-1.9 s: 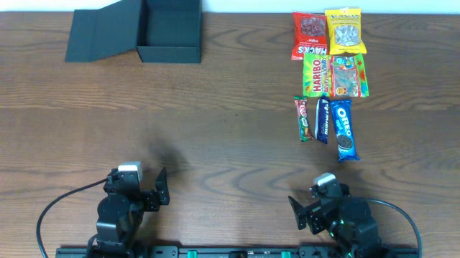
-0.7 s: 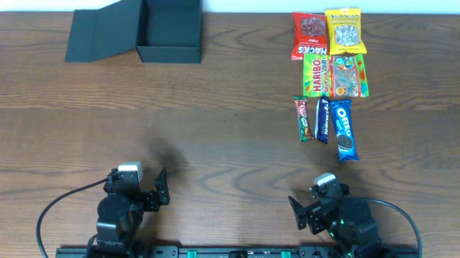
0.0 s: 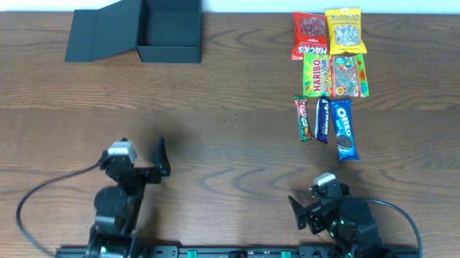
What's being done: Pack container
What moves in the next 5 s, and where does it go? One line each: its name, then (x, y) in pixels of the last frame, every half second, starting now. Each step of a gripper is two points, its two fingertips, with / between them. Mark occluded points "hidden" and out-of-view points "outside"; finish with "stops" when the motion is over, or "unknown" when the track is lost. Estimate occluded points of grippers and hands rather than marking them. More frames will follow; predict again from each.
black box with hinged lid: (137, 32) (137, 32) (138, 48) (140, 65) (142, 78) (142, 78) (142, 78) (139, 78) (134, 80) (182, 88) (211, 93)
left gripper: (124, 138)/(162, 138) (142, 63)/(177, 66) (147, 71)/(180, 75) (151, 79)/(183, 84) (157, 82)/(188, 87) (167, 61)/(199, 66) (181, 61)/(211, 67) (188, 77)/(207, 82) (199, 82)/(205, 85) (234, 114)/(239, 117) (248, 121)/(261, 132)

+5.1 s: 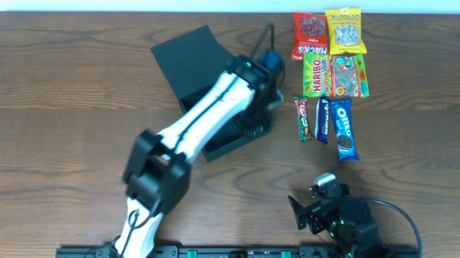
black box with hinged lid: (211, 93) (211, 93) (211, 93) (219, 91) (226, 97) (225, 87) (222, 82) stops
left gripper: (244, 115)/(262, 129) (175, 82)/(201, 86) (169, 118)/(201, 105) (187, 103)/(196, 102) (190, 103)/(197, 104) (188, 95)/(195, 95) (186, 90)/(193, 90) (179, 82)/(200, 83) (160, 88)/(197, 93) (148, 130)/(191, 138) (150, 130)/(194, 137)
right gripper: (290, 197)/(318, 184) (290, 197)/(318, 184) (290, 197)/(318, 184) (290, 197)/(318, 184) (290, 197)/(318, 184) (290, 197)/(318, 184) (290, 197)/(318, 184) (290, 197)/(318, 184) (289, 196)/(318, 183) (285, 188)/(315, 176) (282, 171)/(308, 162)

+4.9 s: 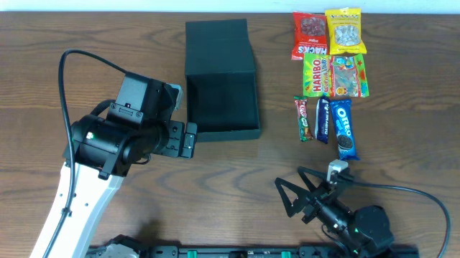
green Haribo bag: (335, 75) (335, 75) (335, 75) (335, 75) (336, 75) (337, 77) (333, 69) (331, 63) (333, 63) (334, 64) (330, 73)
left gripper: (149, 133)/(193, 141) (154, 116)/(197, 123) (170, 88)/(209, 93) (171, 74)/(209, 78) (156, 65)/(194, 66) (152, 63)/(190, 64) (148, 63)/(186, 62) (139, 64)/(177, 63) stops
right gripper: (277, 179)/(300, 168) (304, 138)/(339, 134) (350, 81)/(383, 84) (341, 65)/(373, 68) (332, 68)/(362, 70) (337, 70)/(353, 71) (333, 45)/(357, 45) (321, 48)/(353, 46) (325, 61)/(345, 59) (329, 66)/(340, 65) (321, 54)/(344, 50)

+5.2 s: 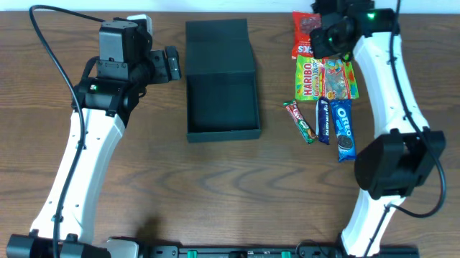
green Haribo bag: (326, 78) (326, 78) (327, 77) (329, 74) (333, 59) (260, 62) (223, 85) (212, 101) (214, 109) stops
left gripper: (138, 64)/(176, 64) (138, 65)/(176, 64) (138, 65)/(176, 64) (138, 64)/(176, 64) (138, 64)/(176, 63) (112, 62)/(152, 59) (91, 63)/(131, 58) (89, 64)/(129, 59) (89, 64)/(130, 59) (93, 66)/(133, 62) (106, 67)/(145, 64)
right gripper: (315, 46)/(348, 40) (315, 69)/(346, 65) (318, 72)/(342, 70) (324, 71)/(333, 70) (326, 55)/(335, 54) (262, 56)/(268, 51) (225, 79)/(227, 71) (214, 96)/(214, 84) (222, 98)/(224, 69) (266, 70)/(277, 46) (336, 70)/(369, 72)

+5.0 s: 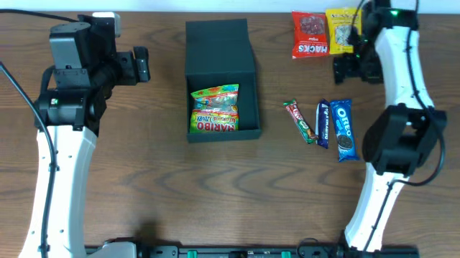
blue Oreo pack: (344, 130) (344, 130) (344, 130) (344, 130) (345, 132) (339, 103) (276, 74) (247, 90) (248, 97) (244, 103) (244, 103)
left gripper: (106, 67)/(145, 64) (108, 63)/(148, 60) (115, 59)/(154, 57) (116, 57)/(155, 55) (116, 56)/(155, 54) (116, 55)/(155, 53) (116, 56)/(155, 53) (116, 57)/(155, 55) stops
right gripper: (336, 70)/(369, 72) (336, 82)/(369, 86) (332, 110)/(362, 114) (332, 118)/(357, 120) (337, 121)/(354, 121) (331, 92)/(347, 91) (269, 68)/(286, 66) (240, 82)/(256, 79) (240, 86)/(258, 82) (241, 66)/(271, 62) (271, 44)/(302, 43)

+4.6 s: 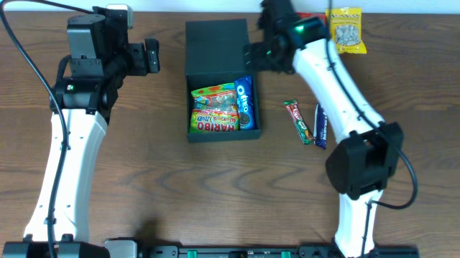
red Hacks bag: (310, 35) (310, 35) (310, 35) (310, 33) (314, 21) (316, 9) (270, 52) (225, 95) (212, 107) (212, 109) (211, 111)
right gripper: (247, 58)/(277, 54) (275, 42)/(305, 41) (294, 34)/(323, 35) (298, 37)/(319, 38) (310, 27)/(319, 27) (316, 14)/(325, 14) (270, 56)/(278, 54) (224, 98)/(231, 93) (210, 111)/(218, 106) (209, 115)/(218, 109) (208, 118)/(217, 112)

